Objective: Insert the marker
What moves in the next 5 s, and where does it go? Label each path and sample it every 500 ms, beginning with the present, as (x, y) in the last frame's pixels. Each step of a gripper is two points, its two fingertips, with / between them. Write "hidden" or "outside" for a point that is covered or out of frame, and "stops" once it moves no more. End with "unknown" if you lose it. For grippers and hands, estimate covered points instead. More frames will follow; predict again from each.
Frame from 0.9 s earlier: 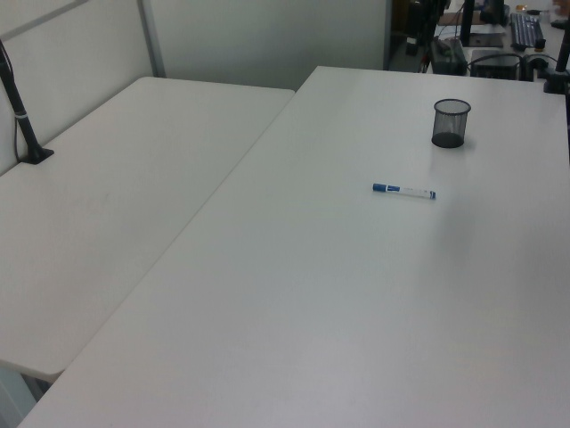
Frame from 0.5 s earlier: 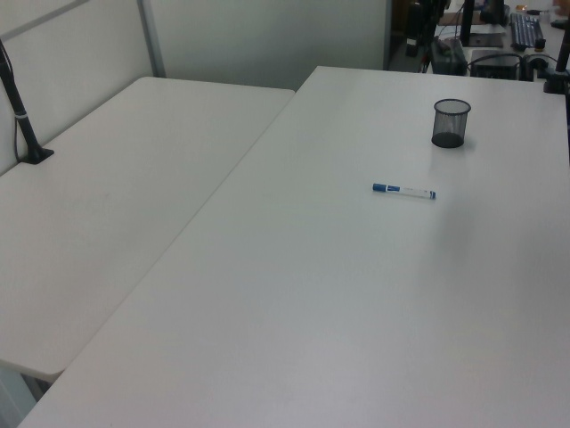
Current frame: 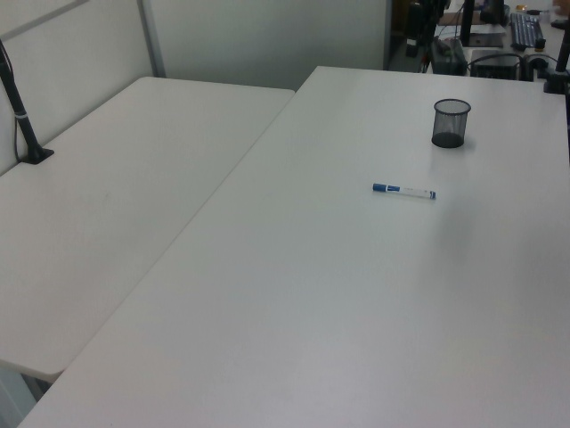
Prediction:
blue and white marker: (404, 191) (404, 191) (404, 191) (404, 191) (404, 191) (401, 187) (402, 140) (424, 91) (437, 80) (442, 91) (444, 99)
gripper: (426, 43)/(410, 56) (430, 50)/(425, 67) (415, 106)/(406, 126) (390, 153)/(377, 171) (385, 177)/(376, 187) (382, 187)/(379, 191) (377, 133)/(373, 136) (407, 76)/(403, 79) (418, 71)/(416, 74) (423, 81)/(421, 85) (427, 90)/(426, 94)

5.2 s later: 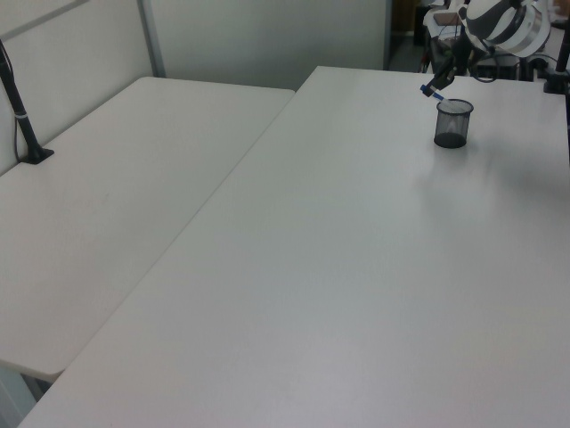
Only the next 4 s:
blue and white marker: (444, 101) (448, 107) (451, 115) stops
gripper: (427, 91)/(426, 95) (431, 89)/(428, 95) (434, 71)/(426, 85) (422, 46)/(413, 52) (445, 21)/(442, 19) (445, 26)/(434, 24) (434, 38)/(416, 47) (433, 40)/(417, 57) (432, 44)/(418, 62)

